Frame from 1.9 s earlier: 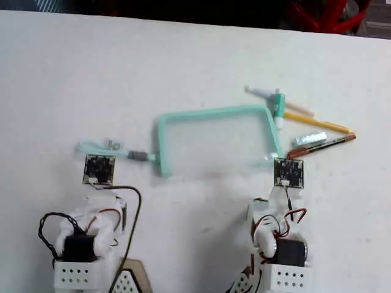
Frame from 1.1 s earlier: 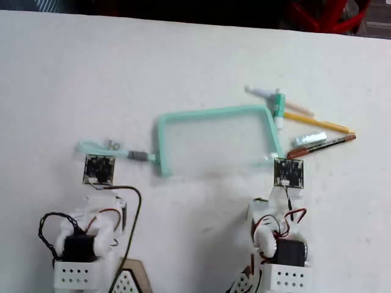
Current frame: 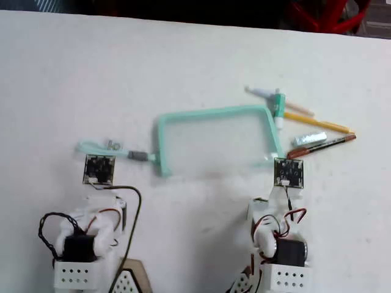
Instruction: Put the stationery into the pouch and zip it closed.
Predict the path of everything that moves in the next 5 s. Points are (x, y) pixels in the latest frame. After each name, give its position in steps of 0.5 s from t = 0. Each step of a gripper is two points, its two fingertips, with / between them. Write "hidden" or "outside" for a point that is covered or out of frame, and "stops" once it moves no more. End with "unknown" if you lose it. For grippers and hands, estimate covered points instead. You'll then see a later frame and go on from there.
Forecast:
left gripper: (105, 209)/(112, 209) (105, 209)/(112, 209) (105, 209)/(112, 209) (105, 209)/(112, 209) (105, 209)/(112, 209) (79, 210)/(87, 209) (72, 212)/(79, 210) (67, 212)/(75, 211) (68, 212)/(75, 211) (69, 212)/(76, 212) (62, 214)/(70, 213)
right gripper: (271, 209)/(279, 209) (271, 209)/(279, 209) (271, 209)/(279, 209) (271, 209)/(279, 209) (271, 209)/(279, 209) (271, 209)/(279, 209) (264, 196)/(276, 196) (255, 183)/(273, 180) (246, 169)/(273, 160) (237, 156)/(272, 139) (224, 155)/(259, 132)

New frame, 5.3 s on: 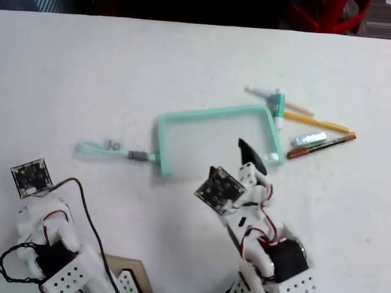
clear zip pouch with mint trim: (219, 142) (219, 142) (219, 142) (219, 142) (219, 142) (219, 142) (219, 142) (219, 137) (207, 132) (214, 114) (227, 93)
left gripper: (53, 216)/(60, 214) (44, 220)/(51, 217) (44, 220)/(51, 217) (46, 219)/(53, 216) (46, 218)/(54, 215) (46, 218)/(54, 215) (46, 217)/(54, 214) (40, 212)/(59, 202) (41, 193)/(75, 185) (67, 172)/(106, 169) (98, 151)/(140, 154)
right gripper: (212, 166)/(240, 139) (164, 181)/(180, 142) (137, 177)/(147, 143) (138, 173)/(146, 144) (137, 169)/(145, 145) (137, 163)/(142, 148) (140, 160)/(142, 154) (137, 148)/(139, 141) (119, 116)/(124, 107) (143, 67)/(154, 60) (178, 13)/(196, 10)

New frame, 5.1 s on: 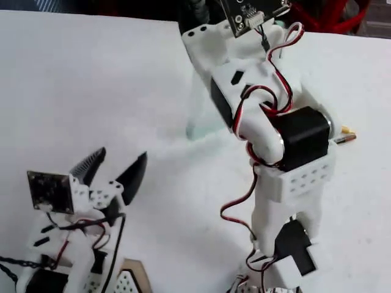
clear zip pouch with mint trim: (229, 89) (187, 104) (199, 107) (166, 143) (161, 151) (155, 162) (146, 176) (153, 169) (165, 156) (165, 162) (157, 180)
left gripper: (104, 147)/(147, 151) (109, 144)/(152, 153) (106, 142)/(149, 151) (105, 145)/(150, 159) (109, 149)/(152, 167) (114, 153)/(154, 173) (120, 153)/(154, 170) (141, 139)/(167, 151) (159, 124)/(180, 135) (158, 134)/(182, 146) (145, 157)/(177, 171)
right gripper: (185, 2)/(205, 0) (167, 16)/(186, 14) (159, 17)/(178, 13) (129, 55)/(150, 48) (111, 100)/(128, 86) (98, 140)/(111, 120) (107, 137)/(119, 121) (124, 108)/(137, 96) (151, 90)/(163, 82) (161, 99)/(173, 93) (149, 120)/(160, 114)

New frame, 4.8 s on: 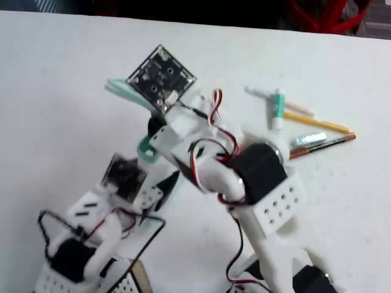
clear zip pouch with mint trim: (159, 180) (155, 180) (152, 180) (148, 180) (156, 165) (158, 162) (158, 161) (158, 160) (158, 151) (166, 119) (177, 120)
left gripper: (145, 156)/(180, 171) (145, 160)/(172, 172) (145, 163)/(164, 173) (145, 167)/(156, 174) (148, 153)/(160, 158) (148, 153)/(160, 158) (150, 151)/(161, 156) (151, 150)/(162, 154) (150, 141)/(162, 145) (157, 112)/(169, 117) (163, 111)/(183, 118)
right gripper: (152, 118)/(162, 112) (146, 123)/(157, 117) (141, 128)/(151, 121) (136, 133)/(145, 126) (154, 87)/(165, 81) (169, 73)/(180, 68) (183, 67)/(210, 59) (196, 61)/(240, 50) (261, 87)/(303, 88) (254, 115)/(292, 117) (251, 115)/(287, 116)

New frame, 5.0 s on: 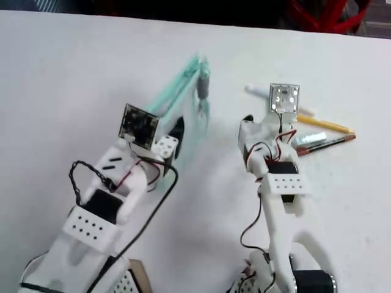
clear zip pouch with mint trim: (177, 119) (172, 138) (171, 150) (169, 161) (167, 171) (176, 169) (178, 136) (187, 106) (202, 108) (194, 117) (189, 122)
left gripper: (164, 110)/(183, 116) (153, 124)/(190, 139) (150, 139)/(188, 156) (142, 152)/(179, 169) (134, 165)/(170, 181) (152, 168)/(169, 180) (160, 129)/(173, 133) (177, 93)/(188, 97) (176, 107)/(203, 121) (163, 119)/(196, 132) (165, 123)/(193, 135)
right gripper: (250, 115)/(287, 116) (254, 116)/(289, 117) (252, 117)/(287, 117) (252, 117)/(286, 117) (251, 117)/(286, 117) (251, 117)/(286, 117) (250, 117)/(285, 117) (249, 118)/(284, 118) (249, 116)/(283, 117) (261, 116)/(296, 118) (273, 116)/(303, 118)

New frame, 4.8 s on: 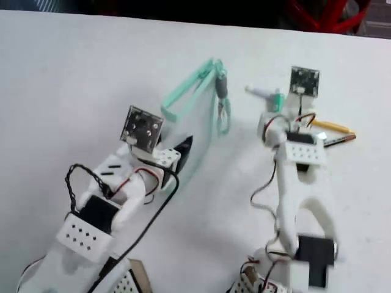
clear zip pouch with mint trim: (189, 122) (188, 121) (188, 121) (188, 121) (188, 121) (188, 121) (195, 127) (199, 128) (203, 130) (208, 134) (201, 131)
green and white glue stick: (279, 110) (279, 110) hidden hidden (279, 110) (291, 99) (224, 55) (187, 65) (188, 85) (192, 95) (181, 89)
left gripper: (165, 123)/(192, 136) (166, 122)/(194, 134) (166, 122)/(194, 134) (166, 122)/(194, 134) (166, 122)/(194, 134) (166, 122)/(194, 134) (173, 129)/(201, 143) (175, 130)/(203, 144) (175, 130)/(203, 145) (175, 131)/(203, 145) (170, 129)/(199, 143)
right gripper: (272, 119)/(302, 121) (276, 109)/(304, 112) (271, 109)/(296, 112) (273, 110)/(290, 112) (275, 109)/(285, 110) (286, 95)/(298, 97) (211, 53)/(233, 45) (175, 65)/(194, 55) (176, 81)/(193, 72) (180, 92)/(199, 83) (170, 86)/(187, 78)

